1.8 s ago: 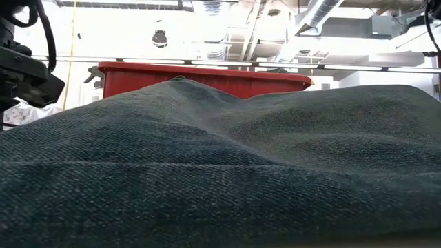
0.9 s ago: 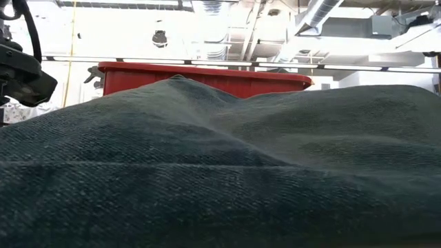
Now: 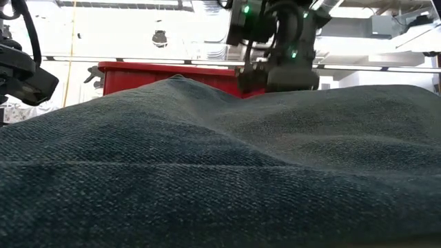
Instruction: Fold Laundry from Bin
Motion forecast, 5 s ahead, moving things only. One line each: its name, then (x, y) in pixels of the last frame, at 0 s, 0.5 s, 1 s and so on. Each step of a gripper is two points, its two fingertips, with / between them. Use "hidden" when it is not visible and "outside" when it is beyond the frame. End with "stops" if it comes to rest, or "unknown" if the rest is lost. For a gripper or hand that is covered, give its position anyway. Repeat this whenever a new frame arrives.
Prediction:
dark blue jeans: (227, 169) (228, 169) (232, 165) (238, 164) (240, 168) (238, 173) (236, 178) stops
robot's right gripper: (283, 152)/(283, 152) (298, 179)/(298, 178) (315, 113)/(315, 113) (357, 64)/(358, 64) (356, 27)/(356, 27) (377, 24)/(378, 24) (409, 64)/(410, 63) (423, 89)/(428, 86) (376, 38)/(387, 38) (359, 5)/(356, 19) (353, 84)/(342, 84)

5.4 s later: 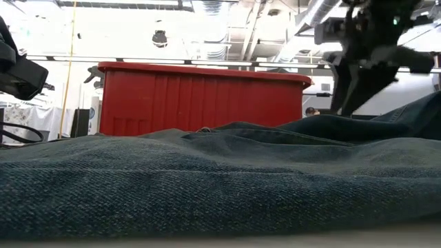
dark blue jeans: (233, 179) (233, 179) (233, 178) (239, 171) (254, 158) (245, 170) (234, 179) (234, 179) (234, 179) (235, 178) (236, 175)
robot's right gripper: (349, 115)/(339, 110) (359, 152)/(352, 143) (358, 146)/(358, 145) (364, 76)/(364, 76) (369, 9)/(369, 10) (340, 62)/(340, 62) (327, 79)/(327, 85) (356, 39)/(363, 42) (382, 79)/(388, 76) (387, 110)/(393, 99) (388, 109)/(388, 108)

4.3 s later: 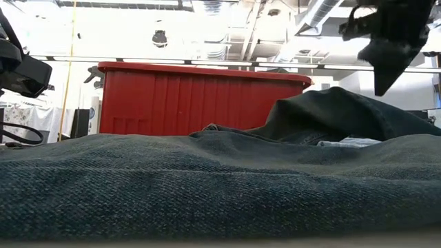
dark blue jeans: (234, 179) (236, 176) (237, 174) (238, 172) (238, 172) (240, 171) (255, 155) (247, 163) (233, 179) stops
robot's right gripper: (386, 94)/(393, 86) (391, 118)/(393, 114) (370, 75)/(370, 75) (357, 94)/(372, 86) (373, 127)/(381, 112) (369, 95)/(369, 94) outside (367, 20)/(367, 21) (377, 98)/(382, 101) (362, 45)/(371, 50) (401, 77)/(412, 77)

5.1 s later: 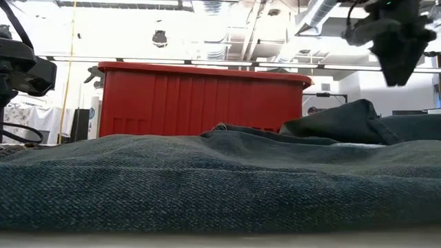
dark blue jeans: (233, 179) (233, 179) (233, 179) (237, 176) (243, 172) (240, 172) (240, 173) (241, 173) (243, 173) (240, 176) (240, 176)
robot's right gripper: (400, 85)/(411, 84) (412, 128)/(421, 119) (421, 158)/(431, 144) outside (435, 93)/(436, 93) outside outside (405, 31)/(408, 33) outside outside outside

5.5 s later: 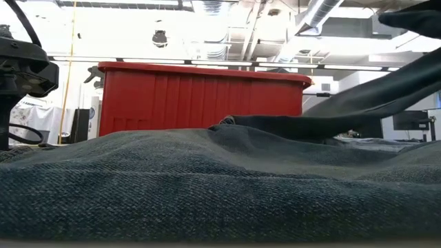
dark blue jeans: (238, 176) (236, 179) (227, 185) stops
robot's left gripper: outside outside outside outside outside (4, 166)/(4, 166) (3, 166)/(3, 166) (6, 166)/(6, 166) (10, 165)/(10, 165) stops
robot's right gripper: outside outside (434, 48)/outside (410, 78)/(432, 71) (417, 100)/(430, 90) (432, 122)/outside outside (420, 96)/(420, 96) outside outside (400, 78)/(407, 78)

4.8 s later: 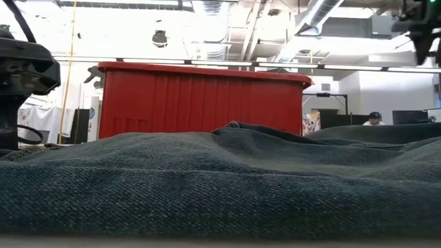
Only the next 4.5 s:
dark blue jeans: (227, 184) (227, 184) (226, 187) (224, 187) (221, 184) (219, 180) (217, 178) (217, 178) (220, 181) (220, 182)
robot's left gripper: (13, 164)/(13, 164) (1, 168)/(1, 168) (22, 122)/(22, 122) (109, 108)/(109, 108) (61, 174)/(61, 174) (16, 158)/(16, 158) (10, 163)/(10, 163) (14, 163)/(14, 163) (16, 163)/(16, 163) (50, 119)/(50, 119)
robot's right gripper: (426, 64)/outside (396, 100)/(398, 98) (388, 125)/(389, 124) (384, 122)/(382, 121) (348, 101)/(351, 102) (343, 129)/(341, 128) (354, 136)/(350, 135) (350, 127)/(350, 127) (348, 120)/(346, 118) (328, 71)/(322, 79)

